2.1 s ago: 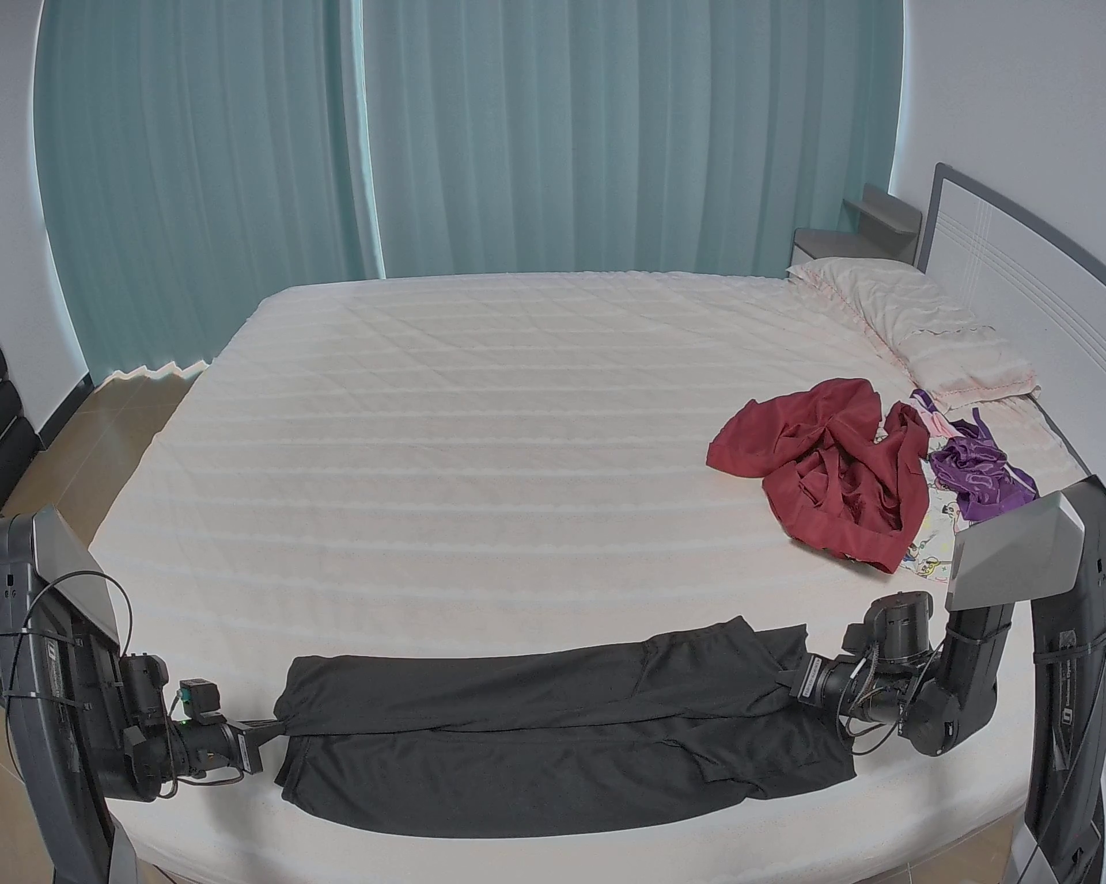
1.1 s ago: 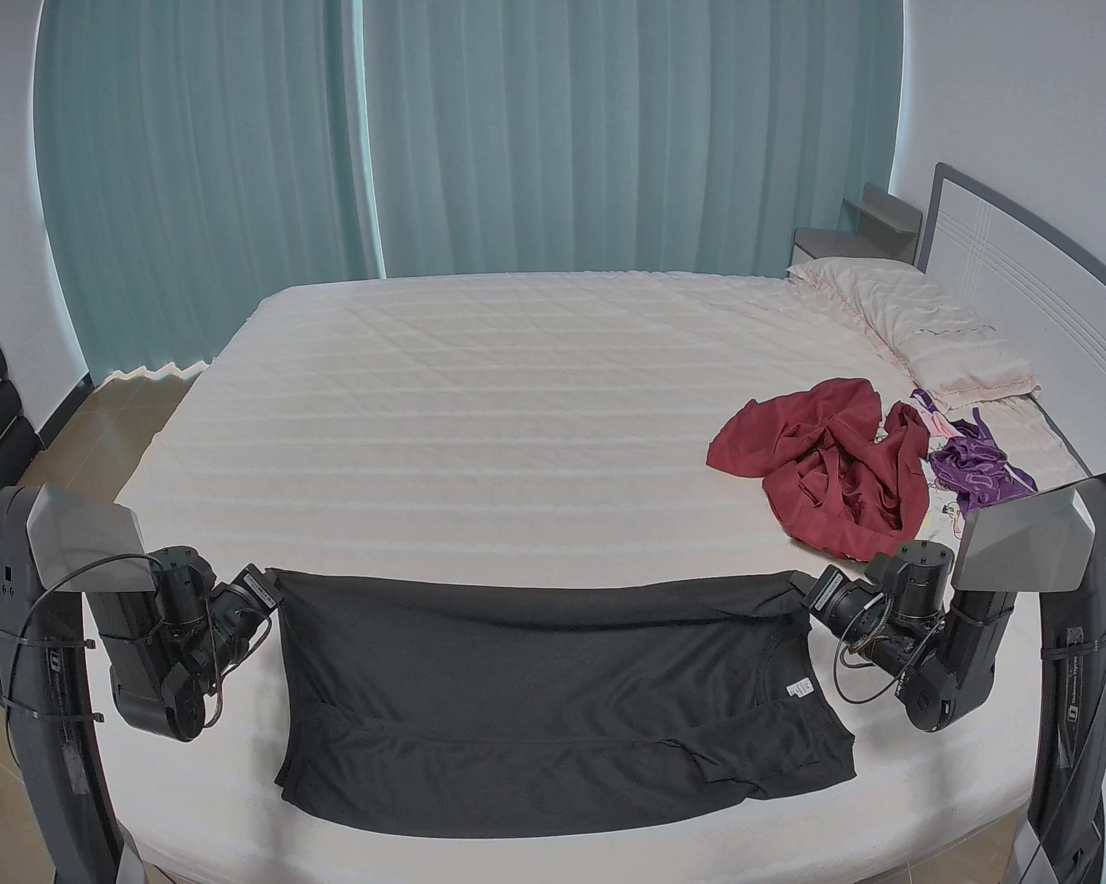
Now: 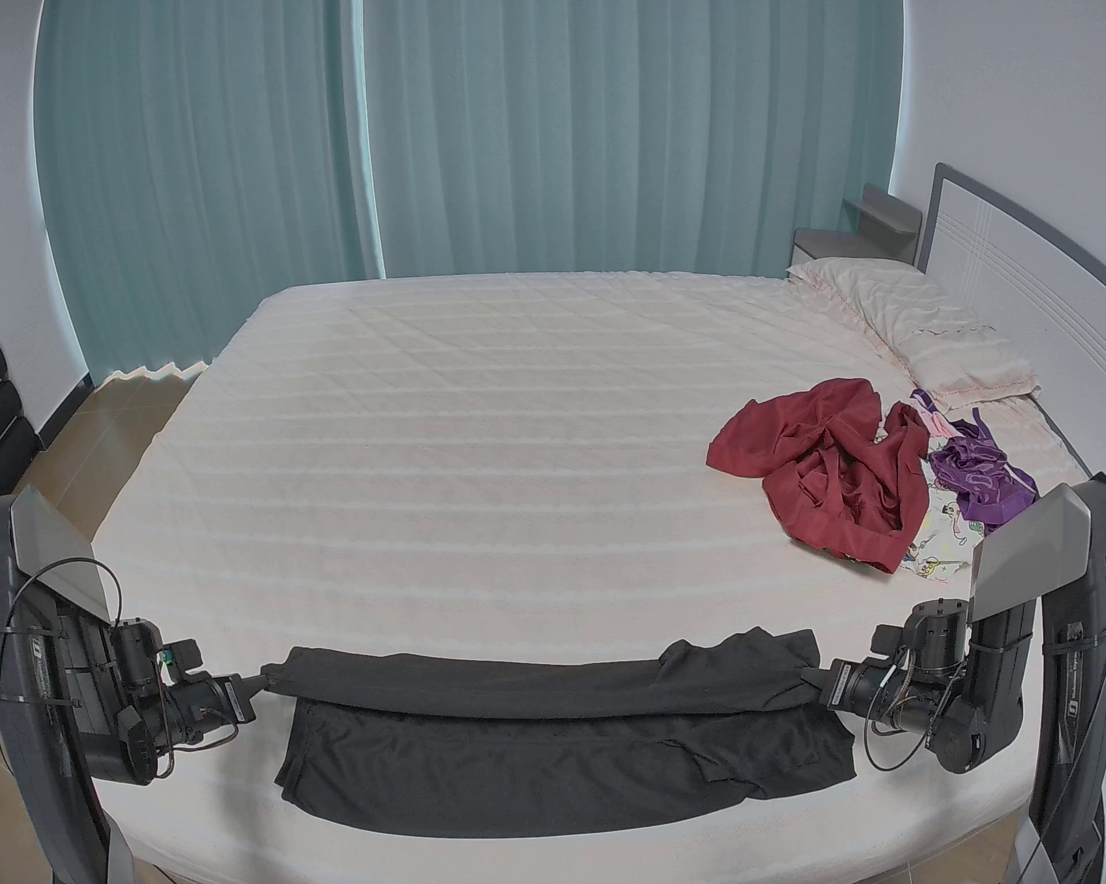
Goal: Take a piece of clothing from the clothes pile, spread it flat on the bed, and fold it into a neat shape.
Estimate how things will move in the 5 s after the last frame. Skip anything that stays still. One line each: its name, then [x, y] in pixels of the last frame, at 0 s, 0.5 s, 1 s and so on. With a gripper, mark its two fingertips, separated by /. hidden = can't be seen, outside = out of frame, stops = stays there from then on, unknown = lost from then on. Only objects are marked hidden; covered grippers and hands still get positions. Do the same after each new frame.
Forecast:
robot's left gripper: [261, 679]/[263, 679] [265, 722]/[282, 724] [240, 726]/[291, 722] [260, 646]/[303, 611] [290, 659]/[340, 637] [308, 663]/[311, 662] [293, 642]/[296, 641] [295, 648]/[300, 646] [273, 663]/[324, 639] [275, 672]/[324, 646] [275, 672]/[325, 646]
robot's right gripper: [808, 669]/[811, 670] [806, 699]/[811, 699] [791, 687]/[845, 687] [805, 655]/[856, 661] [793, 661]/[845, 667] [792, 664]/[844, 670] [791, 666]/[842, 673] [781, 659]/[830, 673] [793, 637]/[840, 652] [747, 665]/[798, 673] [748, 691]/[786, 695]

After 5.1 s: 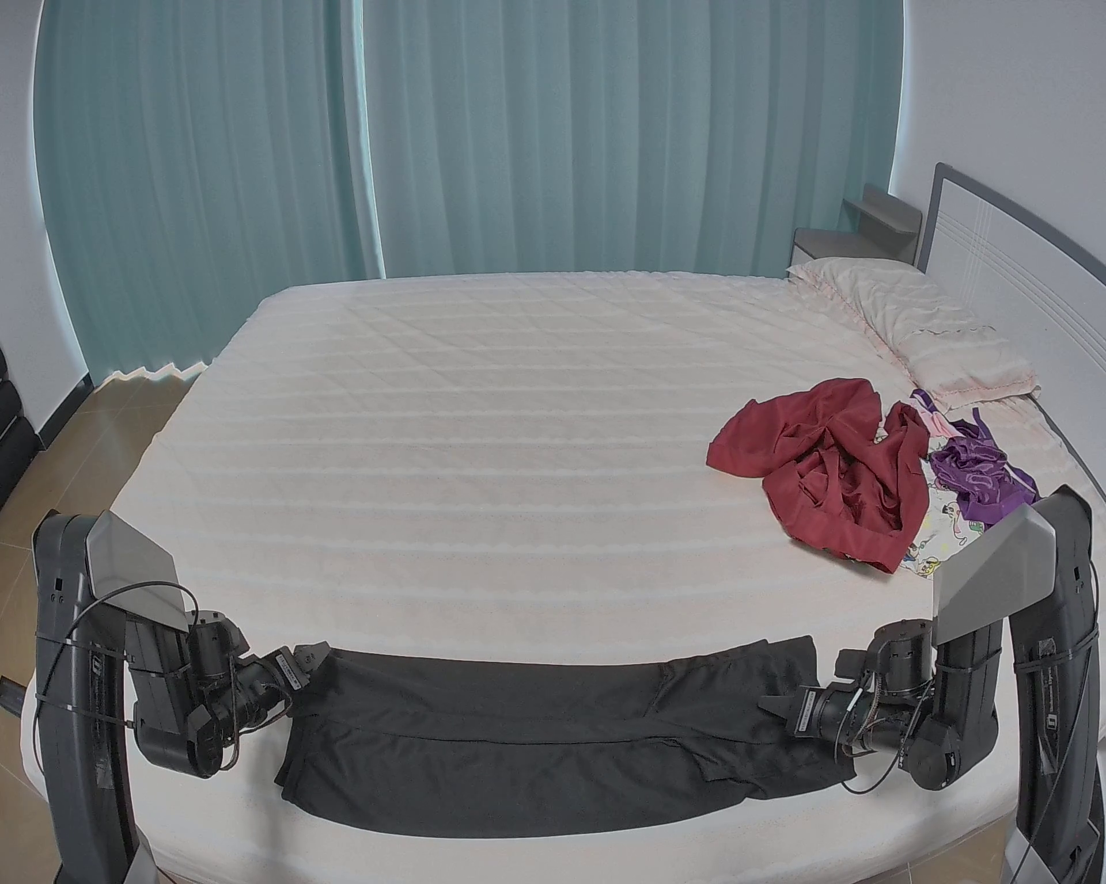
black T-shirt: [560, 737] [560, 737] [560, 737] [560, 737] [560, 737] [560, 737] [560, 737] [560, 737] [560, 733] [560, 711] [560, 682]
robot's left gripper: [275, 672]/[325, 646] [275, 673]/[325, 647] [275, 673]/[324, 647] [275, 676]/[324, 650] [275, 678]/[325, 652] [275, 678]/[325, 652] [275, 678]/[325, 652] [275, 678]/[325, 652] [261, 679]/[311, 653] [258, 680]/[309, 653] [273, 722]/[330, 703]
robot's right gripper: [762, 697]/[779, 698] [789, 705]/[792, 705] [773, 691]/[823, 691] [694, 661]/[757, 655] [647, 670]/[712, 649] [648, 674]/[711, 642] [682, 664]/[685, 663] [653, 663]/[698, 640] [677, 614]/[745, 617] [732, 638]/[784, 681] [744, 663]/[790, 708]

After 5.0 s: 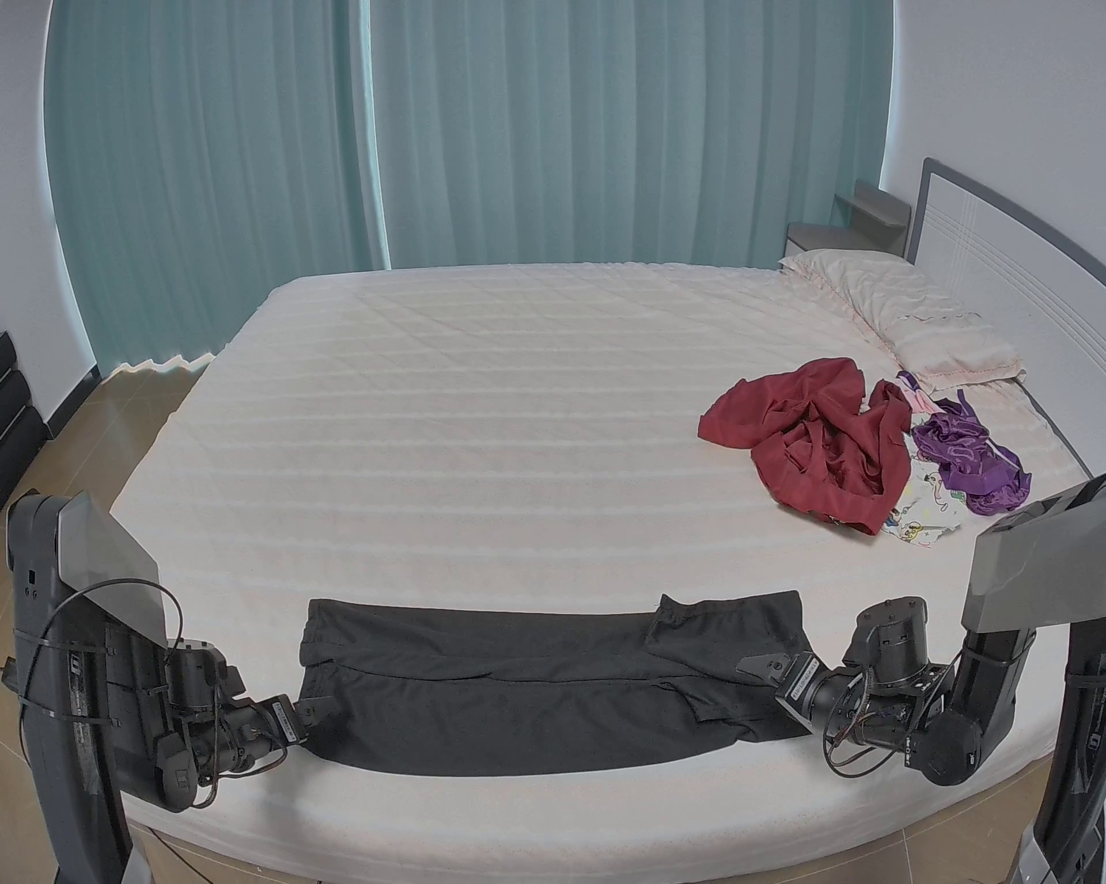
robot's left gripper: [273, 722]/[330, 703] [287, 723]/[334, 713] [295, 745]/[299, 744] [287, 758]/[309, 755] [296, 766]/[356, 754] [286, 753]/[340, 734] stops
robot's right gripper: [744, 663]/[790, 708] [745, 669]/[792, 711] [748, 674]/[797, 714] [755, 674]/[804, 715] [765, 663]/[814, 701] [760, 677]/[813, 700] [757, 681]/[806, 696] [790, 698]/[793, 698] [807, 705]/[810, 706] [787, 707]/[836, 716] [707, 703]/[771, 712]

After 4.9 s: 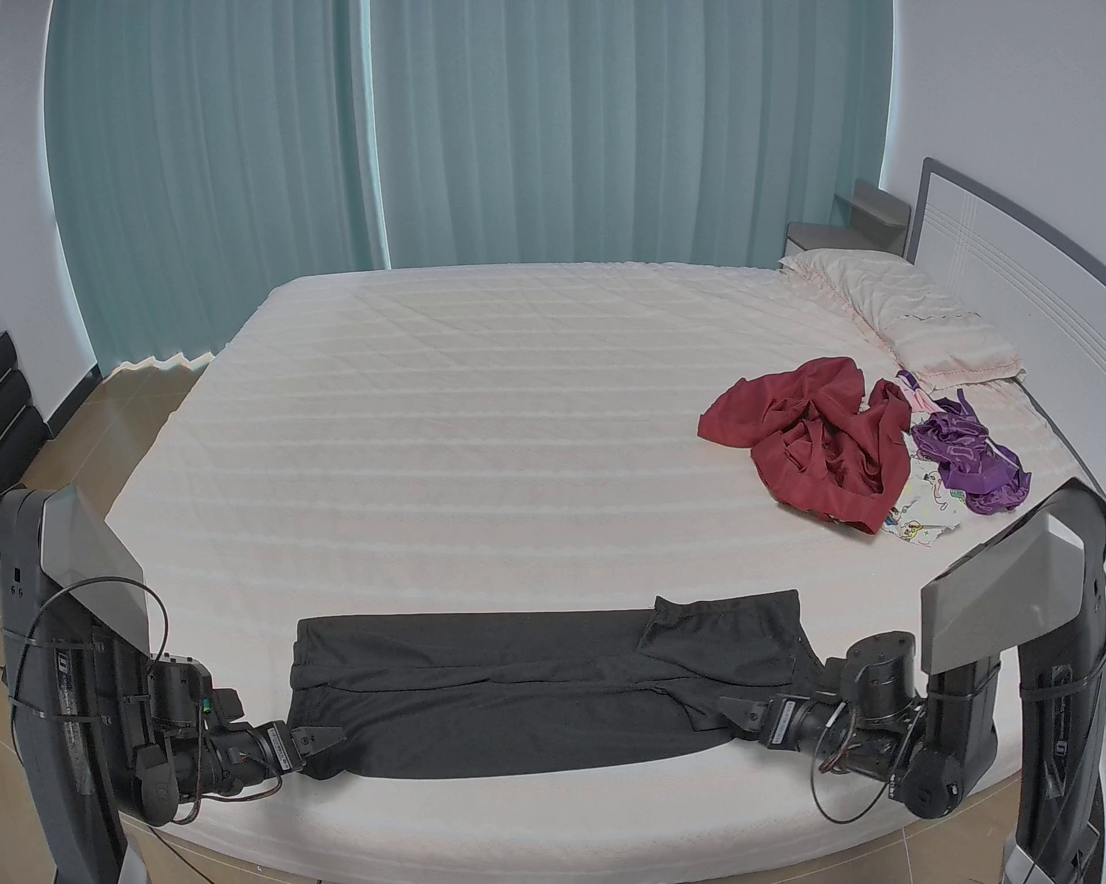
black T-shirt: [550, 685] [550, 685] [550, 690] [550, 708] [550, 718] [550, 718] [550, 718] [550, 718] [550, 718] [548, 719] [528, 722]
robot's left gripper: [286, 753]/[340, 735] [276, 736]/[329, 711] [269, 718]/[322, 691] [269, 713]/[322, 686] [263, 721]/[323, 707] [283, 714]/[345, 702] [272, 708]/[332, 689] [285, 708]/[345, 692] [292, 712]/[354, 705] [318, 709]/[324, 708] [284, 702]/[290, 702]
robot's right gripper: [726, 698]/[788, 707] [719, 696]/[777, 718] [736, 693]/[791, 719] [742, 683]/[797, 710] stops

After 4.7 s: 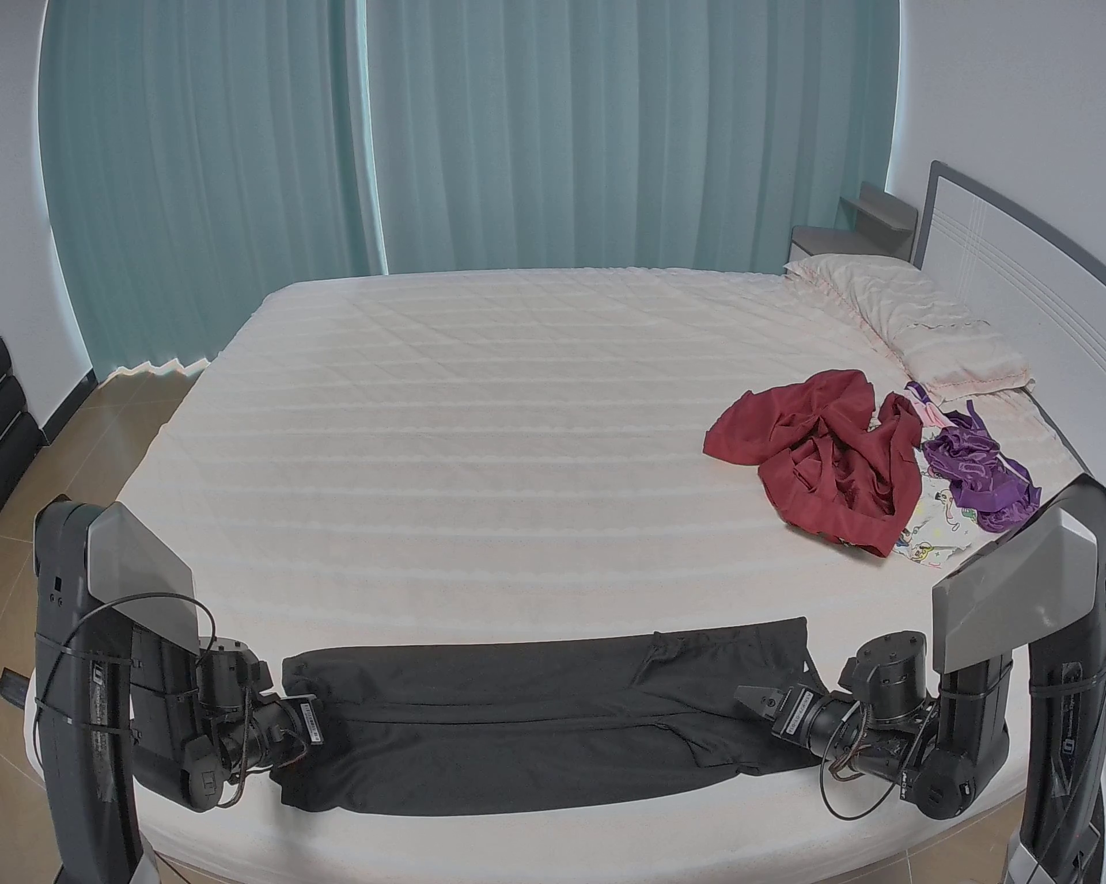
black T-shirt: [546, 720] [517, 723] [497, 725] [476, 727] [456, 729] [512, 730] [537, 732] [539, 735] [544, 732] [555, 722] [566, 713]
robot's left gripper: [311, 705]/[316, 704] [266, 696]/[272, 695] [193, 683]/[197, 682] [146, 638]/[151, 636] [262, 650]/[269, 649] [478, 652]/[487, 651] [602, 648]/[612, 647] [566, 658]/[672, 636] [445, 732]/[539, 704] [371, 747]/[437, 701] [360, 753]/[420, 709]
robot's right gripper: [741, 689]/[797, 715] [743, 683]/[798, 709] [744, 682]/[799, 709] [745, 680]/[799, 707] [745, 678]/[800, 705] [745, 677]/[800, 704] [743, 674]/[798, 701] [744, 674]/[798, 701] [740, 676]/[795, 702] [708, 672]/[769, 690] [648, 677]/[720, 682]

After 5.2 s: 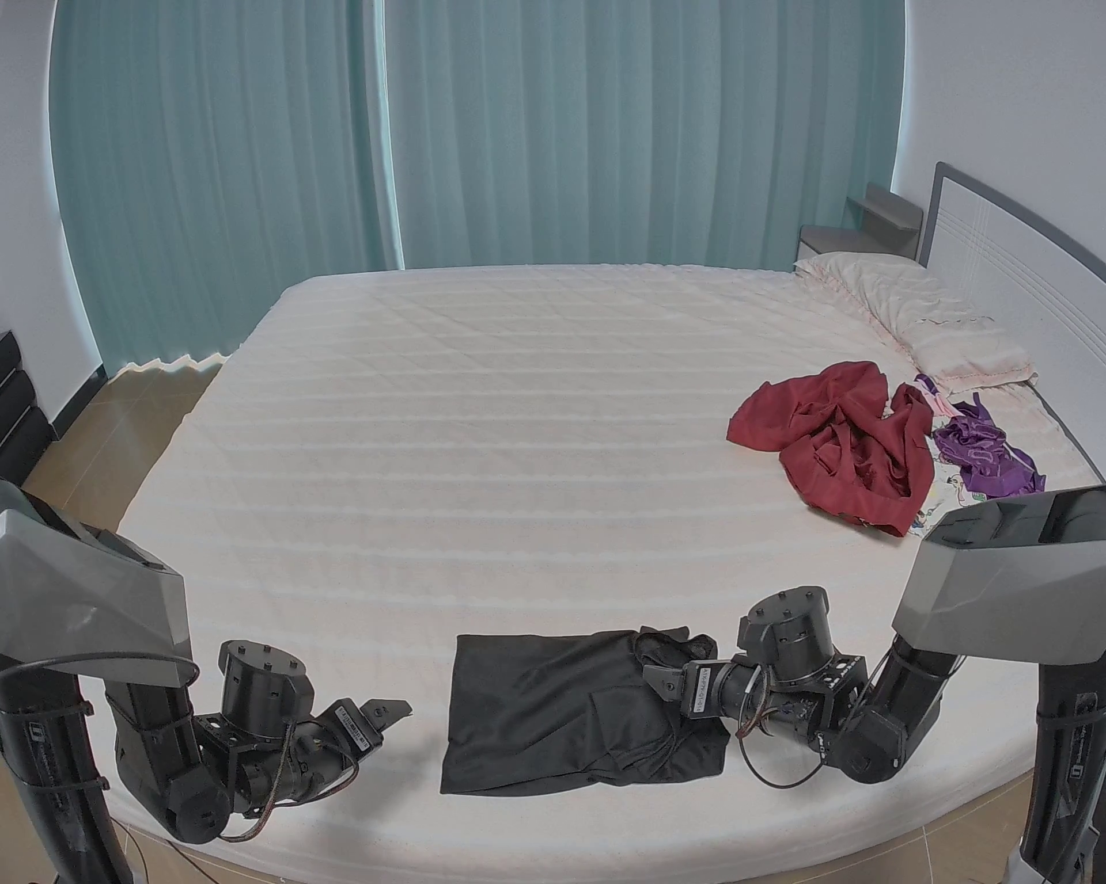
black T-shirt: [582, 711] [607, 720] [608, 716] [611, 716] [613, 716] [614, 716] [617, 716] [619, 715] stops
robot's right gripper: [650, 666]/[726, 665] [659, 655]/[737, 642] [696, 661]/[773, 646] [745, 647]/[820, 645] [699, 663]/[772, 674] [653, 729]/[730, 737] [654, 734]/[707, 739] [723, 744]/[728, 744] [775, 740]/[779, 739] [742, 716]/[816, 703] [712, 646]/[779, 661]

